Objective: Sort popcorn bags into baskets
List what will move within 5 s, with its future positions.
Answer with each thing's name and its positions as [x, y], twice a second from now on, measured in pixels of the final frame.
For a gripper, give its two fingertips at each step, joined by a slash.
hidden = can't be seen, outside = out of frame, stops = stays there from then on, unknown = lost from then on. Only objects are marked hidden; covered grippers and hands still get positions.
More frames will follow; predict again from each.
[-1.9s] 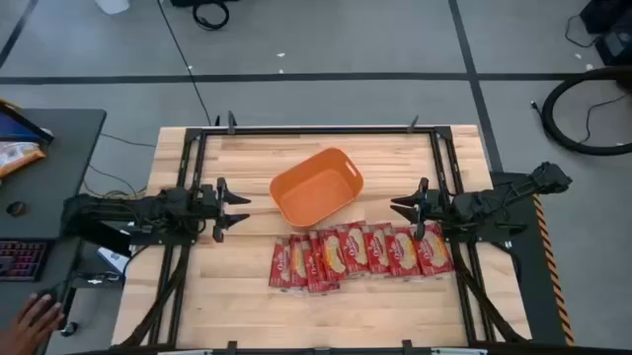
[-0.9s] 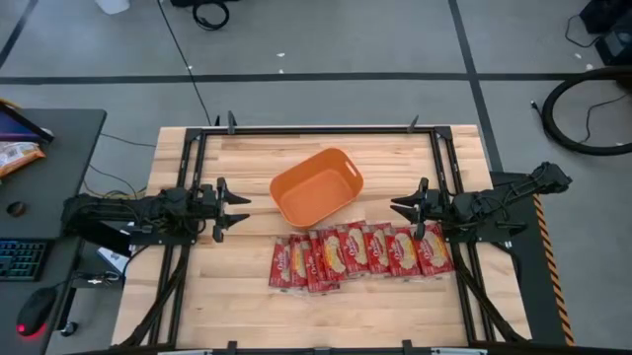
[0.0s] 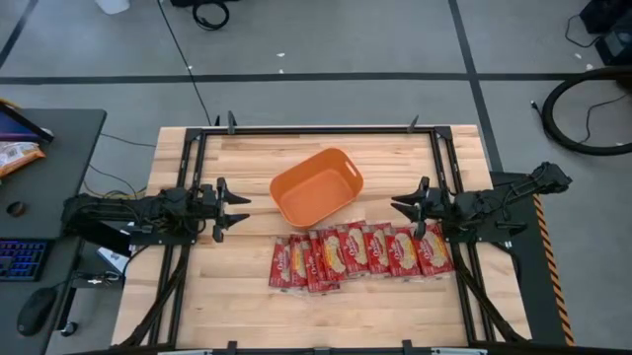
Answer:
red popcorn bag: [333, 254] [333, 254] [333, 254] [333, 254] [333, 254] [333, 254] [333, 254] [334, 256] [334, 247] [330, 222] [327, 198]
robot's left gripper: [251, 202]/[250, 215] [247, 195]/[245, 208] [241, 191]/[238, 203] [238, 208]/[230, 221] [239, 207]/[233, 219] [240, 193]/[237, 206] stops
robot's right gripper: [390, 202]/[391, 197] [420, 184]/[418, 178] [386, 202]/[386, 197] [352, 235]/[353, 229] [339, 261]/[340, 255] [332, 287]/[332, 279] [331, 288]/[331, 272] [336, 279]/[336, 278] [336, 274]/[336, 273] [331, 239]/[331, 239] [331, 186]/[331, 186]

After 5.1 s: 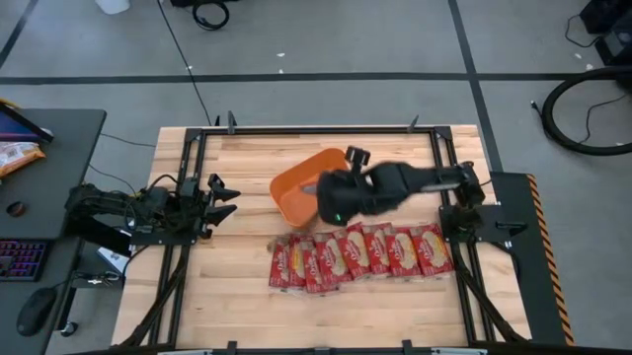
robot's right gripper: [331, 179]/[331, 179] [341, 160]/[341, 159] [332, 172]/[332, 172] [313, 186]/[314, 181] [324, 230]/[325, 221] [356, 259]/[361, 248] [369, 260]/[374, 250] [377, 261]/[378, 258] [367, 255]/[367, 255] [349, 257]/[351, 253] [366, 285]/[367, 269]

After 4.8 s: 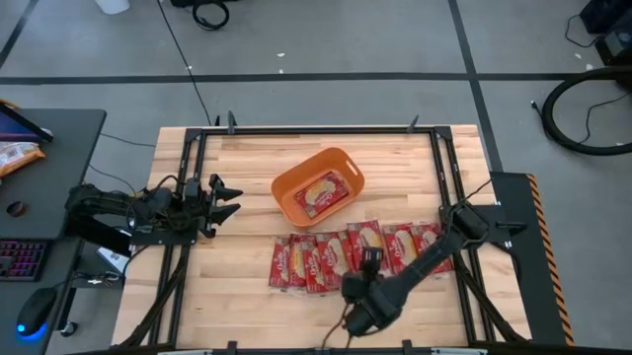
red popcorn bag: [367, 246] [367, 245] [367, 245] [366, 245] [359, 244] [356, 211] [352, 188] [347, 173] [337, 177] [322, 191] [322, 191]
robot's right gripper: [362, 276]/[363, 265] [370, 282]/[371, 266] [370, 269]/[370, 265] [369, 257]/[369, 257] [347, 240]/[347, 240] [348, 191]/[348, 191] [348, 171]/[348, 171] [348, 161]/[349, 161] [333, 172]/[334, 172] [306, 189]/[307, 187] [321, 218]/[323, 211]

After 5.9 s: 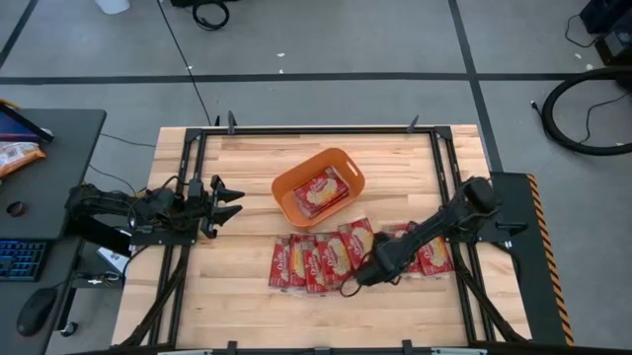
red popcorn bag: [432, 249] [432, 249] [433, 249] [426, 243] [385, 221] [339, 201] [324, 193] stops
robot's right gripper: [408, 256]/[413, 247] [413, 253]/[420, 247] [414, 253]/[421, 248] [416, 249]/[417, 249] [376, 228]/[376, 228] [328, 217]/[328, 217] [324, 196]/[323, 195] [325, 215]/[324, 206] [356, 242]/[360, 234] [380, 268]/[384, 261] [389, 272]/[394, 262]

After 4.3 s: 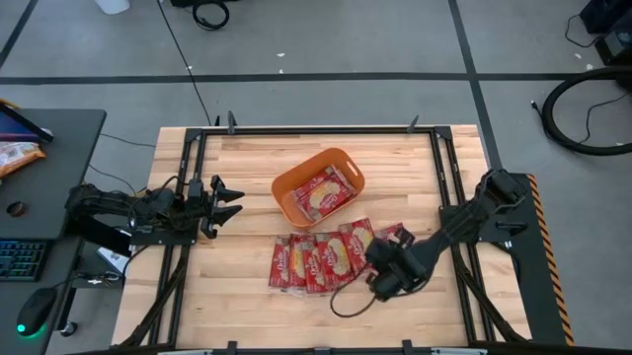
red popcorn bag: [398, 250] [398, 250] [400, 248] [400, 247] [400, 246] [401, 235] [367, 217] [336, 198] [326, 192] stops
robot's left gripper: [245, 194]/[243, 206] [245, 195]/[243, 206] [245, 195]/[243, 206] [245, 195]/[243, 206] [245, 195]/[243, 206] [245, 195]/[243, 206] [245, 194]/[243, 206] [245, 194]/[243, 206] [244, 193]/[242, 205] [250, 222]/[243, 236] [278, 233]/[275, 248]
robot's right gripper: [376, 259]/[381, 252] [388, 269]/[392, 261] [393, 272]/[401, 260] [389, 266]/[398, 255] [394, 265]/[399, 259] [401, 252]/[401, 251] [373, 232]/[373, 231] [340, 205]/[339, 204] [335, 191]/[333, 182] [342, 222]/[342, 209] [351, 249]/[352, 235]

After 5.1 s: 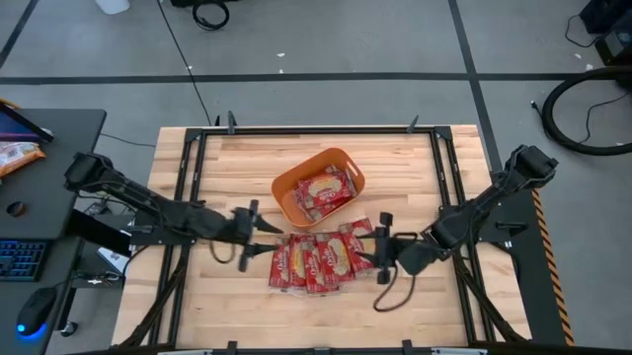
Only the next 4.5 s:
red popcorn bag: [319, 266] [319, 266] [319, 266] [320, 266] [321, 266] [326, 250] [320, 207] [310, 191] stops
red popcorn bag: [335, 257] [335, 257] [335, 257] [336, 257] [340, 256] [354, 259] stops
red popcorn bag: [361, 246] [361, 246] [361, 246] [362, 246] [365, 245] [375, 239] stops
robot's left gripper: [284, 233]/[282, 248] [311, 249]/[310, 263] [315, 256]/[309, 268] [313, 256]/[304, 265] [309, 260]/[308, 261] [329, 256]/[328, 257] [313, 206]/[313, 206] [303, 189]/[304, 190] [338, 215]/[338, 226] [348, 249]/[346, 260]
robot's right gripper: [353, 251]/[354, 237] [365, 253]/[365, 239] [376, 251]/[375, 237] [374, 252]/[373, 238] [374, 251]/[373, 237] [374, 251]/[373, 236] [380, 215]/[387, 203] [381, 218]/[387, 206] stops

